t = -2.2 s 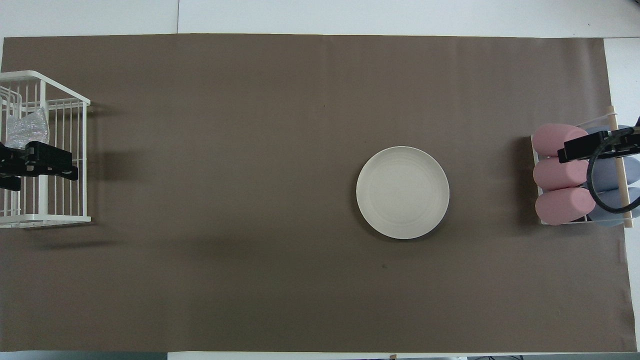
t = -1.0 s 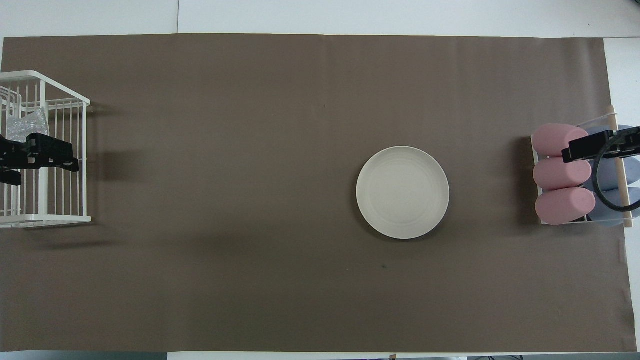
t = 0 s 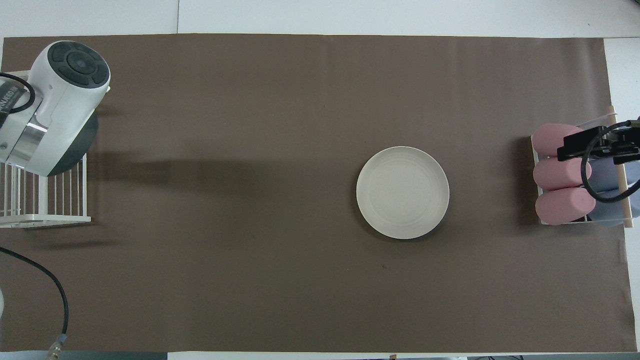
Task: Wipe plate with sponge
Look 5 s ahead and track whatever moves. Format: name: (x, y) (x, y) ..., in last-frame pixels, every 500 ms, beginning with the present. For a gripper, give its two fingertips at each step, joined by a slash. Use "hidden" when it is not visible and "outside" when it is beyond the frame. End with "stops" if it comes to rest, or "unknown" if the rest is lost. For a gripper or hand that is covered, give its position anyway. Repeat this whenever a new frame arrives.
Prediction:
silver mesh sponge: hidden hidden hidden hidden (45, 147) (109, 151) (187, 166) (253, 195) (281, 212) (293, 217) (297, 217)
robot's left gripper: (62, 135)/(6, 133) (62, 130)/(9, 126) (40, 128)/(25, 127) (32, 125)/(29, 125) (41, 129)/(38, 129) (95, 136)/(93, 138) (174, 155)/(174, 157) (240, 186)/(240, 187) (272, 208)/(272, 209) (284, 207)/(285, 208) (285, 207)/(285, 208)
robot's right gripper: (615, 156)/(562, 153) (610, 167)/(559, 145) (590, 172)/(547, 136) (582, 178)/(549, 134) (506, 179)/(488, 129) (433, 182)/(419, 132) (392, 206)/(375, 157) (346, 222)/(330, 173) (326, 229)/(312, 178) (316, 245)/(300, 196) (316, 246)/(300, 198)

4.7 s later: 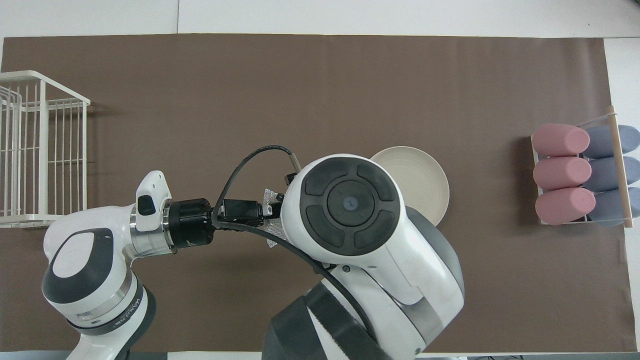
silver mesh sponge: (296, 217) (297, 218) (300, 218) (313, 210) (357, 196) (408, 185) (399, 188) (388, 195) (391, 198) (405, 194) (396, 195)
robot's left gripper: (285, 207)/(285, 208) (285, 207)/(285, 208) (291, 213)/(291, 214) (292, 208)/(292, 214) (269, 197)/(264, 213) (212, 197)/(188, 212) (143, 195)/(96, 202) (94, 171)/(38, 179) (99, 166)/(44, 173) (99, 166)/(45, 173) (91, 165)/(36, 174)
robot's right gripper: (315, 248)/(298, 199) (315, 241)/(302, 201) (310, 219)/(309, 214) (312, 215)/(311, 212) (374, 186)/(372, 184) (416, 170)/(413, 168) (404, 178)/(402, 176) (390, 191)/(389, 189) (398, 195)/(396, 193) (419, 188)/(417, 186) (397, 189)/(396, 186)

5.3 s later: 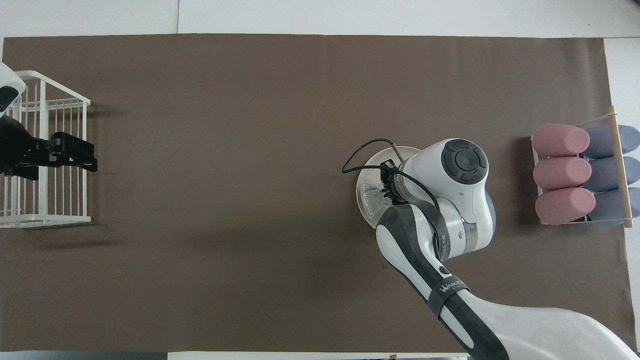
silver mesh sponge: (379, 200) (396, 193) (413, 187) (378, 198) (359, 190) (321, 181) (281, 193) (271, 198) stops
robot's left gripper: (91, 165)/(36, 174) (91, 165)/(36, 174) (91, 165)/(36, 174) (91, 165)/(36, 174) (91, 165)/(36, 174) (91, 171)/(35, 179) (98, 173)/(47, 184) (139, 179)/(111, 195) (203, 189)/(193, 203) (238, 192)/(236, 201) (255, 198)/(252, 204)
robot's right gripper: (387, 193)/(386, 191) (408, 185)/(406, 183) (422, 181)/(420, 179) (379, 199)/(378, 197) (370, 184)/(369, 181) (328, 180)/(328, 177) (294, 197)/(294, 193) (287, 194)/(287, 190) (280, 200)/(280, 196) stops

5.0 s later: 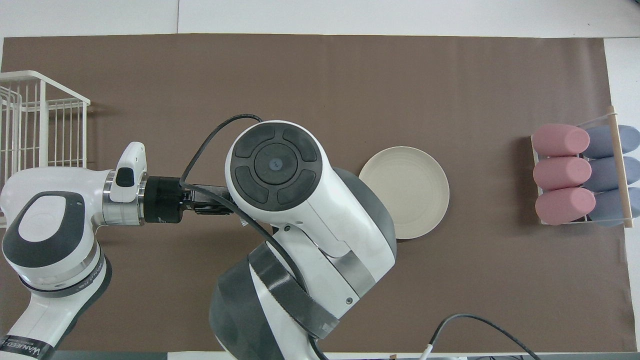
silver mesh sponge: (267, 201) (267, 201) (267, 199) (265, 198) (249, 191) (197, 185) (126, 185) (70, 180) hidden hidden hidden
robot's left gripper: (256, 198)/(254, 204) (259, 200)/(258, 201) (258, 200)/(258, 200) (257, 199)/(257, 200) (239, 192)/(238, 193) (192, 183)/(190, 184) (129, 190)/(126, 190) (44, 175)/(39, 175) (7, 146)/(2, 145) (15, 132)/(11, 131) (21, 132)/(17, 131)
robot's right gripper: (279, 199)/(279, 195) (279, 199)/(279, 195) (281, 204)/(279, 186) (286, 215)/(279, 167) (354, 178)/(333, 136) (484, 144)/(440, 114) (571, 130)/(513, 124) (606, 130)/(548, 135) (603, 131)/(545, 137) (610, 138)/(552, 143) (604, 163)/(552, 165)

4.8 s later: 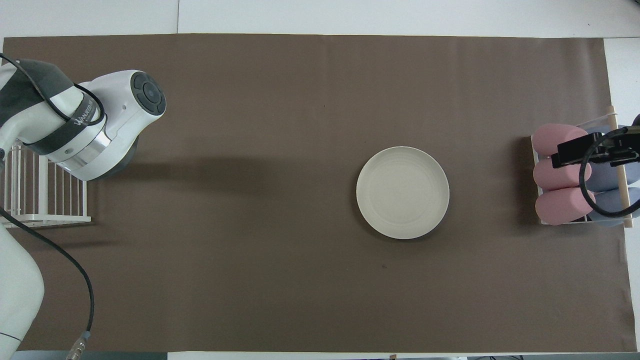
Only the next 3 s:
robot's left gripper: (18, 130)/(14, 130) (26, 134)/(22, 133) (50, 137)/(10, 130) (76, 137)/(23, 134) (79, 123)/(27, 138) (75, 162)/(19, 176) (78, 172)/(23, 184)
robot's right gripper: (610, 158)/(556, 160) (614, 169)/(562, 169) (626, 159)/(573, 161) (630, 159)/(577, 160) (630, 159)/(577, 159) (630, 158)/(578, 159) (631, 152)/(577, 155)

